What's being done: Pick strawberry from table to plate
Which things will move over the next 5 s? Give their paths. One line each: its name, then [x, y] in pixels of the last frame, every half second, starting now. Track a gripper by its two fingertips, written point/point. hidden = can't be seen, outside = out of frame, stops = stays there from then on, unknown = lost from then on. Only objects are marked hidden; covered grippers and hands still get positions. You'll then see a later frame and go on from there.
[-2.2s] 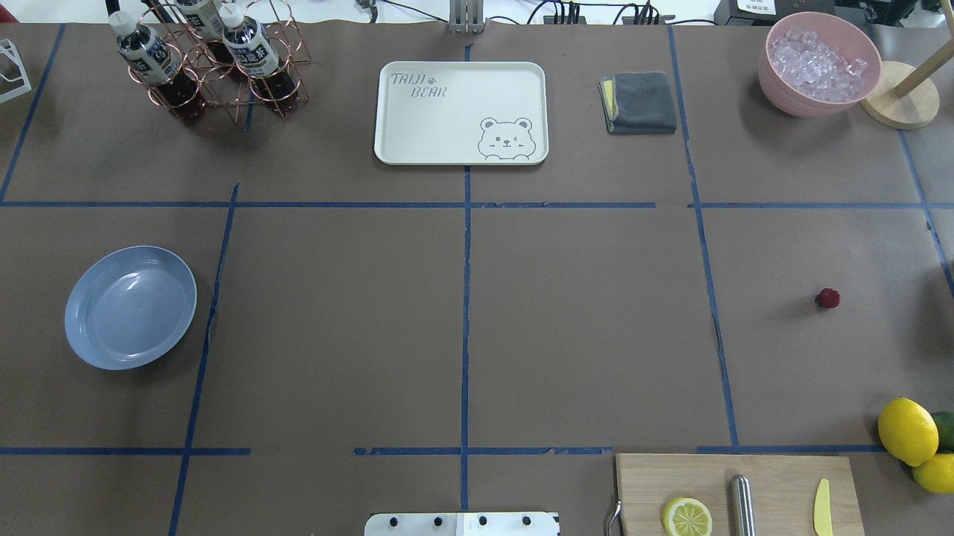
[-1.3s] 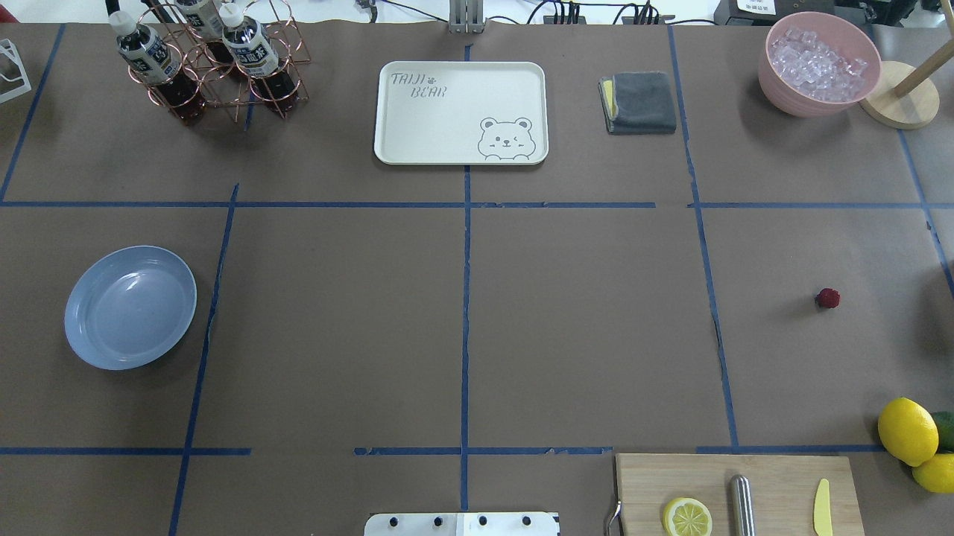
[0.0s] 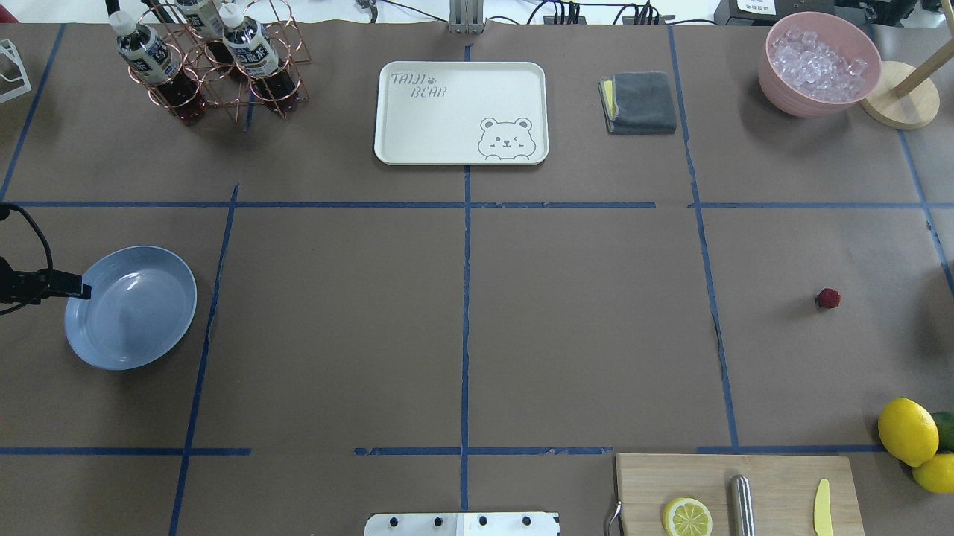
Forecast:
blue plate: [131, 307] [131, 307] [130, 307] [129, 307] [128, 307] [157, 273] [195, 234] [278, 186] [431, 265] [459, 300] [463, 309]
robot's left gripper: [39, 296]/[87, 292] [54, 304]/[91, 302] [64, 306]/[85, 304] [69, 306]/[82, 306] [72, 307]/[83, 307] [79, 307]/[83, 307] [138, 226]/[141, 225] [284, 222]/[286, 220] [384, 294]/[387, 292] [403, 325]/[406, 323] [389, 329]/[419, 315]

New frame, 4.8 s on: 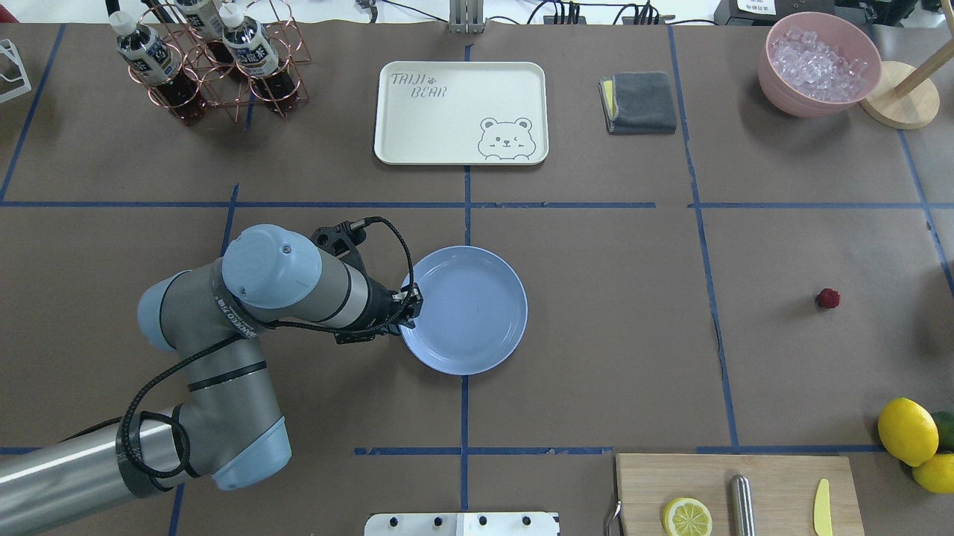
red strawberry: [827, 299] [827, 299] [827, 299] [827, 299] [827, 299] [827, 299] [825, 298] [797, 273] [730, 261] [612, 274] [497, 286]
robot's left gripper: [397, 331]/[414, 323] [362, 304]/[415, 283] [307, 247]/[366, 234] [234, 208]/[298, 205] [205, 193]/[270, 193] [205, 193]/[269, 193] [204, 192]/[269, 191] [160, 160]/[227, 161] [56, 122]/[125, 138] outside/[6, 128] outside
robot's right gripper: outside outside [871, 227]/[925, 227] [814, 278]/[866, 277] [802, 294]/[848, 292] [805, 299]/[836, 297] [811, 298]/[830, 297] [791, 275]/[809, 273] [698, 232]/[716, 231] [561, 263]/[580, 264] [486, 286]/[505, 285]

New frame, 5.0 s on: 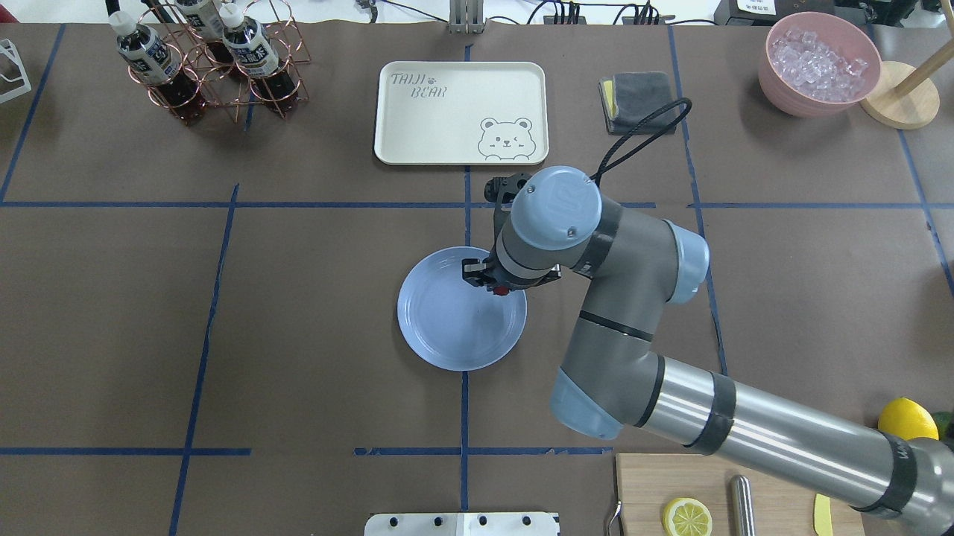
red strawberry: [499, 286] [465, 294] stops
robot's right gripper: [489, 285]/[508, 285] [454, 294]/[473, 293] [451, 299]/[470, 299] [437, 294]/[490, 294] [530, 223]/[588, 226] [735, 162]/[793, 159] [937, 202]/outside outside outside outside outside

